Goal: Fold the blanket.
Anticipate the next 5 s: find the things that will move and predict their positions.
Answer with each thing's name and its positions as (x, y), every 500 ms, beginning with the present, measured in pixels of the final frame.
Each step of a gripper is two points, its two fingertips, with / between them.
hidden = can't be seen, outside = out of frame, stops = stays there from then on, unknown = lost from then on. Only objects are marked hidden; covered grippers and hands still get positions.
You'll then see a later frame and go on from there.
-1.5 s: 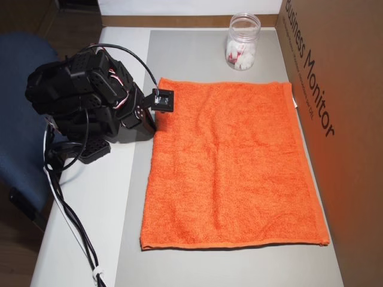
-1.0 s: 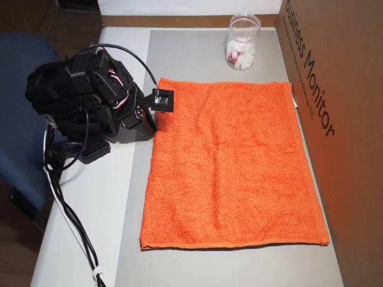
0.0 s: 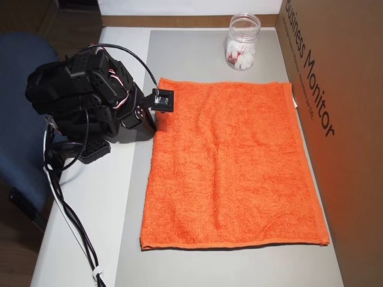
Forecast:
black robot gripper: (154, 134)/(156, 130) (154, 129)/(156, 126) (155, 124)/(156, 121) (155, 117)/(157, 114) (156, 98)/(158, 96) (156, 80)/(158, 78) (156, 64)/(158, 62) (153, 57)/(156, 56) (148, 52)/(152, 51) (146, 58)/(152, 59) (145, 65)/(153, 67)

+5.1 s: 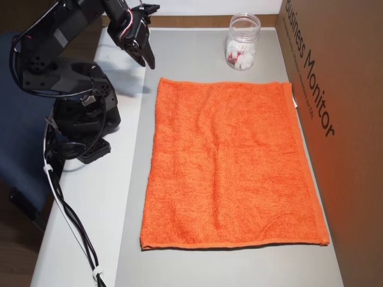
orange towel: (230, 167) (230, 167) (230, 167) (230, 167) (230, 167) (230, 167) (230, 167) (229, 166) (226, 164) (226, 162) (225, 158)
black robot gripper: (144, 66)/(153, 69) (147, 69)/(157, 72) (150, 72)/(161, 75) (153, 74)/(165, 78) (154, 79)/(165, 83) (155, 84)/(166, 89) (157, 88)/(168, 93) (161, 86)/(168, 90) (163, 85)/(166, 88) (165, 77)/(169, 79) (170, 61)/(174, 62)

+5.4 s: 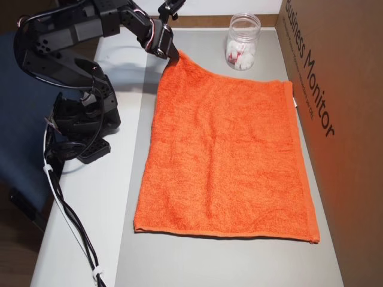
orange towel: (225, 158) (226, 160) (227, 161) (229, 162) (232, 167) (237, 172) (244, 179) (248, 180) (251, 185) stops
black robot gripper: (175, 59)/(178, 58) (187, 73)/(190, 71) (196, 74)/(199, 72) (204, 80)/(206, 77) (217, 89)/(220, 85) (236, 96)/(239, 92) (260, 107)/(262, 104) (276, 115)/(278, 111) (292, 156)/(293, 150) (303, 177)/(303, 170) (305, 172)/(306, 165)

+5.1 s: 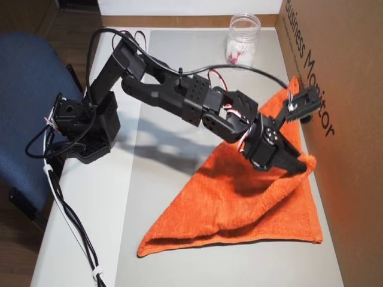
black robot gripper: (305, 170)/(306, 163) (300, 187)/(297, 175) (300, 201)/(300, 185) (300, 213)/(301, 193) (298, 220)/(299, 197) (284, 205)/(289, 181) (245, 200)/(255, 176) (202, 199)/(217, 175) (167, 206)/(181, 189) (140, 213)/(152, 207) (133, 223)/(144, 221)

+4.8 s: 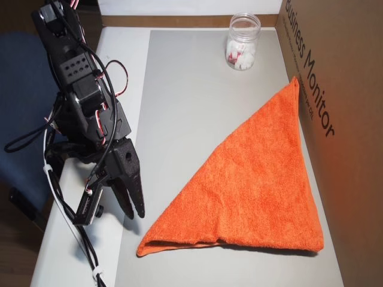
orange towel: (254, 191) (254, 191) (254, 191) (254, 191) (254, 191) (252, 193) (241, 202) (231, 208) (223, 214) (225, 213) (237, 206)
black robot gripper: (132, 218)/(142, 217) (135, 230)/(146, 227) (140, 239)/(151, 234) (145, 240)/(158, 234) (147, 239)/(160, 235) (144, 240)/(156, 238) (130, 250)/(143, 249) (119, 253)/(131, 256) (110, 255)/(124, 256) (122, 236)/(138, 233) (156, 192)/(172, 185)

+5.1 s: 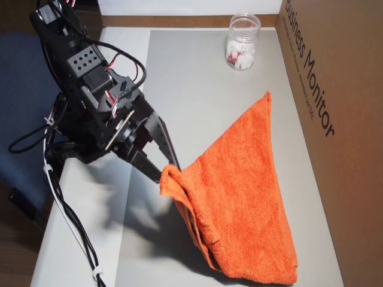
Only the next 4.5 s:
orange towel: (241, 204) (243, 193) (247, 183) (250, 172) (250, 167) (249, 170) (250, 172) (253, 173) stops
black robot gripper: (165, 182)/(180, 173) (198, 131)/(203, 114) (244, 101)/(243, 83) (275, 81)/(272, 68) (276, 71)/(273, 61) (270, 78)/(268, 70) (267, 85)/(266, 79) (266, 90)/(264, 84) (262, 99)/(260, 93) (264, 110)/(257, 96)

